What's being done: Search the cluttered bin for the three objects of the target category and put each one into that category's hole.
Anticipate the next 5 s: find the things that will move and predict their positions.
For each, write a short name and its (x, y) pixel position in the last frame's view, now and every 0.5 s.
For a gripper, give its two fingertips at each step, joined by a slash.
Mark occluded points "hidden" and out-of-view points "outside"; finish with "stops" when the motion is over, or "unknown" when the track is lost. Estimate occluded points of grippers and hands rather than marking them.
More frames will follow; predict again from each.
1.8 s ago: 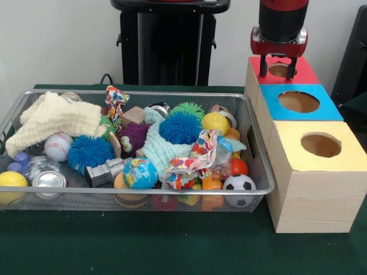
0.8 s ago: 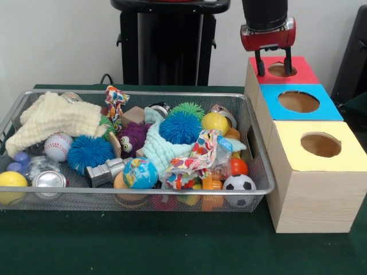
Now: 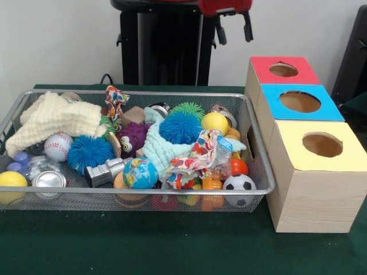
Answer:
gripper: (243, 42)/(225, 44) (248, 60)/(230, 63) (251, 65)/(233, 67) (250, 65)/(232, 66) (241, 64)/(223, 66) (210, 64)/(192, 65) (216, 84)/(199, 86) (232, 113)/(216, 115) (231, 114)/(215, 116) (230, 114)/(215, 115) (217, 89)/(200, 89)

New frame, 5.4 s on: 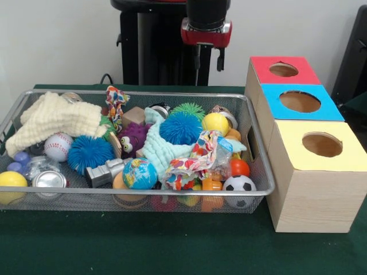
polka-dot wrapper: (194, 161) (194, 161) (194, 161) (194, 161) (194, 161) (193, 161) (186, 161) (183, 162) (178, 161) (165, 159) (161, 156)
light blue cloth: (166, 147) (166, 147) (166, 147) (166, 147) (166, 147) (164, 146) (161, 146) (161, 146) (158, 146) (150, 147) (144, 146)
blue spiky ball: (181, 129) (181, 129) (181, 129) (181, 129) (181, 129) (178, 129) (178, 129) (178, 129) (173, 129) (159, 127) (146, 124)
globe ball: (140, 174) (140, 174) (140, 174) (140, 174) (140, 174) (140, 174) (138, 174) (137, 174) (132, 174) (120, 174) (112, 174)
yellow tennis ball: (215, 125) (215, 125) (215, 125) (215, 125) (215, 125) (210, 134) (209, 136) stops
crushed clear plastic bottle: (220, 159) (220, 159) (220, 159) (220, 159) (220, 159) (220, 159) (216, 161) (217, 163) stops
orange toy block: (212, 190) (212, 190) (212, 190) (212, 190) (212, 190) (212, 190) (211, 190) (210, 190) (208, 187) (202, 179) (197, 174)
gripper: (214, 72)/(196, 71) (227, 71)/(209, 70) (239, 82)/(222, 82) (241, 95)/(223, 94) (238, 110)/(220, 109) (237, 137)/(218, 136) (233, 156)/(214, 154) (232, 156)/(214, 155) (230, 156)/(211, 155) (203, 159)/(183, 157) (188, 153)/(169, 152)

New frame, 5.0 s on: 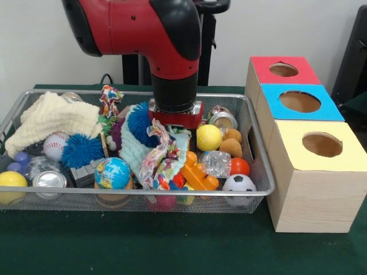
polka-dot wrapper: (161, 156) (163, 155) (168, 153) (175, 153) (187, 154) (193, 157) stops
light blue cloth: (144, 146) (142, 148) (142, 147) (143, 147) (150, 146) (154, 146) stops
blue spiky ball: (146, 124) (136, 121) (132, 119) (139, 117) (155, 116) (166, 117) stops
globe ball: (112, 174) (113, 174) (114, 174) (115, 174) (116, 174) (118, 174) stops
gripper: (188, 153)/(169, 152) (177, 140)/(158, 139) (173, 136)/(154, 136) (182, 134)/(162, 135) (203, 109)/(183, 110) (229, 92)/(209, 94) (250, 96)/(232, 98) (246, 109)/(228, 111) stops

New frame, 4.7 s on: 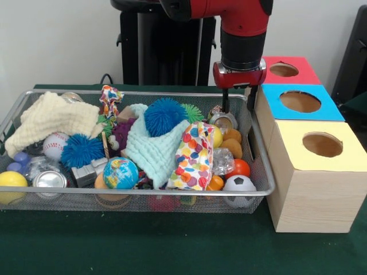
brown plush toy: (231, 143) (231, 143) (231, 143) (232, 145) (231, 148) hidden hidden hidden (232, 154) stops
polka-dot wrapper: (193, 157) (193, 157) (193, 157) (193, 157) (185, 159) (175, 159) (172, 159) (163, 158) (170, 155) (177, 155) (179, 156)
yellow tennis ball: (209, 137) (209, 137) (209, 138) (210, 143) (210, 151) hidden hidden (209, 174) (211, 161) (211, 154) (212, 152)
small soccer ball: (239, 191) (239, 191) (239, 191) (239, 191) (238, 189) (235, 179) (234, 173) (232, 175) (245, 179) (248, 181) (247, 182)
red ball: (237, 170) (237, 170) (237, 170) (237, 171) (236, 172) hidden hidden (222, 196) (223, 193) (222, 190) (221, 188)
crushed clear plastic bottle: (218, 162) (218, 162) (218, 162) (219, 162) (217, 162) (209, 165) (204, 166) (196, 168) (204, 163) (216, 160) (221, 159)
orange toy block: (204, 175) (204, 175) (204, 175) (204, 175) (199, 178) (190, 181) (184, 182) (175, 181) (185, 178) (191, 178) (192, 179)
gripper: (245, 111)/(227, 113) (244, 112)/(226, 114) (240, 116)/(222, 118) (236, 138)/(218, 140) (239, 153)/(221, 154) (238, 188)/(218, 189) (237, 195)/(217, 195) (227, 195)/(207, 195) (216, 182)/(196, 182) (222, 175)/(202, 175) (222, 174)/(203, 175)

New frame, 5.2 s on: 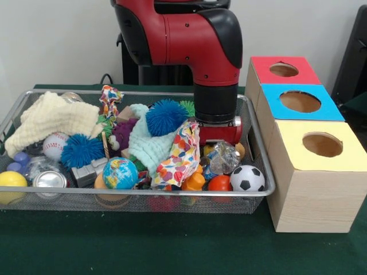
brown plush toy: (232, 151) (231, 138) (228, 135) (228, 135) (228, 135) (228, 136) (228, 138) (227, 140) (227, 140) (230, 140) (231, 140)
polka-dot wrapper: (179, 156) (183, 159) (183, 159) (183, 159) (183, 159) (183, 159) (184, 159) stops
yellow tennis ball: (212, 151) (213, 127) (210, 129) (210, 129) (210, 129) (210, 129) (209, 131) (209, 133) stops
red ball: (221, 188) (220, 187) (220, 187) (220, 187) (220, 187) (220, 187) (220, 185) (220, 180) stops
crushed clear plastic bottle: (221, 160) (224, 161) (224, 161) (224, 161) (224, 161) (224, 161) (226, 160) (230, 159) stops
orange toy block: (192, 179) (196, 181) (196, 181) (196, 181) (196, 181) (196, 181) (198, 181) (202, 181) stops
gripper: (224, 173)/(205, 173) (238, 141)/(219, 141) (244, 120)/(225, 120) (249, 121)/(231, 121) (246, 123)/(228, 124) (248, 132)/(229, 133) (233, 147)/(215, 147) (231, 155)/(213, 155) (231, 155)/(214, 155) (226, 156)/(224, 156) (226, 156)/(224, 156)

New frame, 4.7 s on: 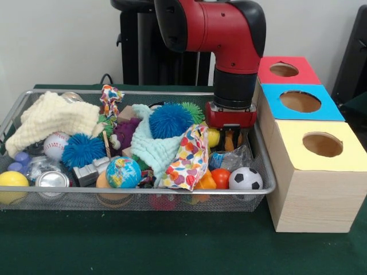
brown plush toy: (231, 140) (231, 140) (231, 139) (231, 139) (232, 138) (234, 134) (237, 126) (241, 117) (246, 109) (248, 104) (249, 102)
gripper: (226, 156)/(224, 156) (226, 155)/(224, 156) (225, 154)/(223, 154) (226, 153)/(224, 153) (226, 152)/(224, 152) (229, 146)/(227, 146) (233, 138)/(231, 138) (235, 129)/(233, 128) (241, 119)/(239, 119) (243, 113)/(241, 113) (243, 111)/(241, 111)

